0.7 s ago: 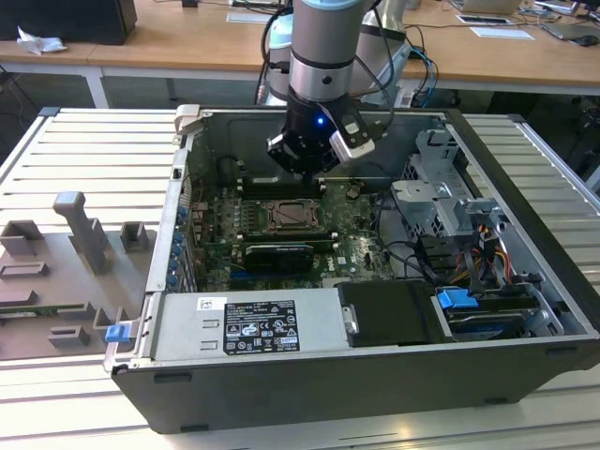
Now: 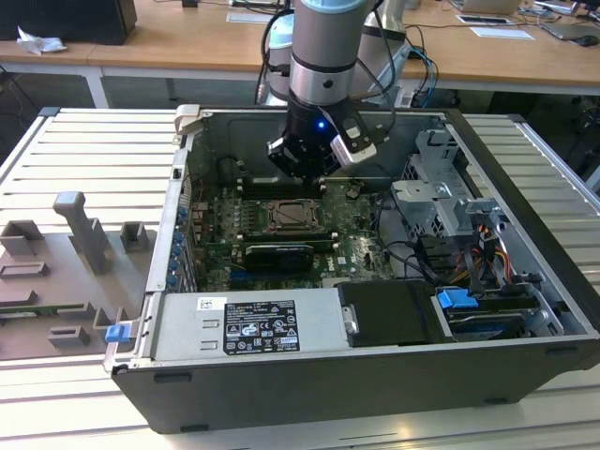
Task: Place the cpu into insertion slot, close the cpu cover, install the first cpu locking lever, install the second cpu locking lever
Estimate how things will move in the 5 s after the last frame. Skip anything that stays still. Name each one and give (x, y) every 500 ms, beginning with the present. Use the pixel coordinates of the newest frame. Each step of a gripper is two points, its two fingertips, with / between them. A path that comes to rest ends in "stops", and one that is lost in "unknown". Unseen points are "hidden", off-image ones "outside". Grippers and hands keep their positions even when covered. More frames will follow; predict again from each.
gripper: (306, 195)/(306, 195) (307, 205)/(306, 205) (307, 215)/(307, 216) (299, 218)/(299, 218) (286, 220)/(286, 220) (284, 224)/(283, 224) (282, 228)/(282, 228) (281, 228)/(280, 228) stops

